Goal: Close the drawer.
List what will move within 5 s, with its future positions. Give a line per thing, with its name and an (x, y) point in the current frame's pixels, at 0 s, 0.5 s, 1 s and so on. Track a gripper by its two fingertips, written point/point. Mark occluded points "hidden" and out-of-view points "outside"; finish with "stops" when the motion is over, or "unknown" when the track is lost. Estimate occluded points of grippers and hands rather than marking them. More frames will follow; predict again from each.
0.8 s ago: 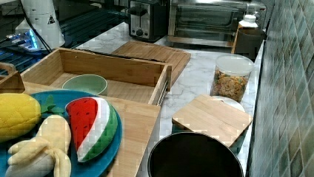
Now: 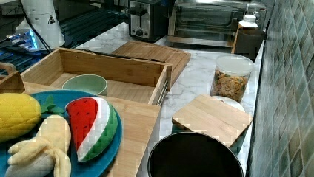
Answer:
wooden drawer: (101, 82) (101, 82) (101, 82) (101, 82) (101, 82) (98, 85) (95, 89) (88, 98) (78, 112) (70, 123) (70, 123)
light green bowl: (85, 88) (85, 88) (85, 88) (85, 88) (85, 88) (82, 91) (79, 95) hidden hidden hidden hidden
robot gripper: outside outside outside outside (136, 55)/(138, 53) (127, 60)/(129, 58) (119, 65)/(121, 63) (110, 75)/(112, 73) (101, 88)/(104, 86) (94, 98)/(97, 96) (94, 98)/(97, 96)

